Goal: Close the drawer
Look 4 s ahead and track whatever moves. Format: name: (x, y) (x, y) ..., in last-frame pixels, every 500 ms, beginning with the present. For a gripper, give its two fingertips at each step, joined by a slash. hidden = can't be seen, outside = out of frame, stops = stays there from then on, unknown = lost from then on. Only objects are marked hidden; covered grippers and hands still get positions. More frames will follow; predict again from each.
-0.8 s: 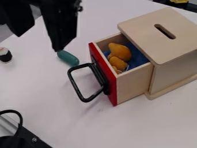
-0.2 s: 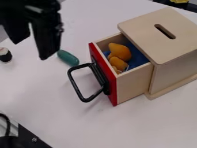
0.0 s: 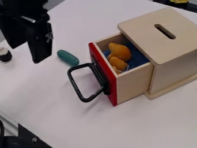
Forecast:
wooden drawer with red front: (119, 69) (119, 69) (119, 69) (122, 68) (125, 68) (135, 62) (146, 57) (150, 55) (150, 55)
black robot gripper: (41, 60)/(18, 46) (50, 78)/(36, 61) (69, 86)/(58, 69) (85, 85)/(73, 68) (101, 84)/(88, 68) (119, 78)/(106, 62) (133, 69)/(119, 55) (136, 61)/(122, 48) (135, 53)/(119, 40)

